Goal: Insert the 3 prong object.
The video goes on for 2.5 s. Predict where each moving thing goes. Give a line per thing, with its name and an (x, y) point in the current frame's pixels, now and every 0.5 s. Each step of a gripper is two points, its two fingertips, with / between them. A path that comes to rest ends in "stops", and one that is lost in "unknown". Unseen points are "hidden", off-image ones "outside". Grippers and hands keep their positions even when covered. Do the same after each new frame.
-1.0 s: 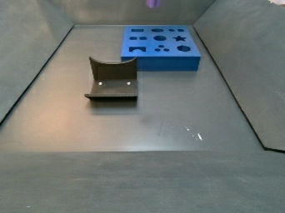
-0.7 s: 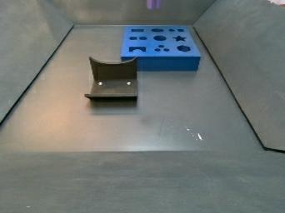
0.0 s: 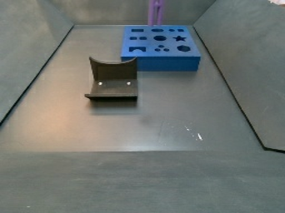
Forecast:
purple three-prong peg: (156, 9) (152, 15) (159, 20) (162, 21) (167, 23) (171, 25)
robot gripper: outside outside (151, 4)/(174, 4) (154, 6)/(177, 7) (160, 11)/(182, 12) (164, 16)/(186, 19)

